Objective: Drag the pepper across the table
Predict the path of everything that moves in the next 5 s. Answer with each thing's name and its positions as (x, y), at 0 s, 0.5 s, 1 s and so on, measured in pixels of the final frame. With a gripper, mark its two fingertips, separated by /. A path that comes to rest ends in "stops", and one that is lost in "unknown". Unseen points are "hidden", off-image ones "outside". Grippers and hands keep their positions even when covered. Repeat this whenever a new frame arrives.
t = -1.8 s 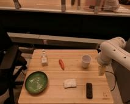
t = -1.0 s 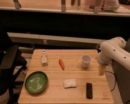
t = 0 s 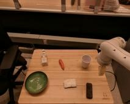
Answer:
robot's right gripper: (100, 74)/(96, 60) (98, 72)/(93, 58) (96, 70)/(90, 56) (90, 68)/(84, 55) (88, 67)/(81, 55) (85, 66)/(77, 54) (83, 65)/(74, 54) (82, 64)/(72, 53) (80, 63)/(70, 53) (79, 62)/(68, 53) (77, 62)/(66, 54)

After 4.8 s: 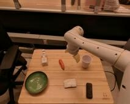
robot's right gripper: (77, 62)/(67, 53) (76, 62)/(65, 54) (74, 63)/(63, 55) (72, 63)/(61, 56) (71, 64)/(59, 58) (69, 65)/(58, 60) (68, 66)/(57, 62) (68, 67)/(57, 63) stops

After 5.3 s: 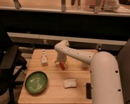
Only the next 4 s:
red pepper: (62, 65) (62, 65) (62, 65) (61, 64) (62, 64) (63, 64) (67, 64) (70, 65) (72, 65)
robot's right gripper: (67, 67)/(56, 64) (67, 67)/(56, 64) (66, 67)/(56, 64) (64, 67)/(57, 64) (61, 65)/(59, 65) (64, 65)/(64, 65) (67, 65)/(66, 65) (70, 66)/(70, 66) (72, 67)/(72, 66)

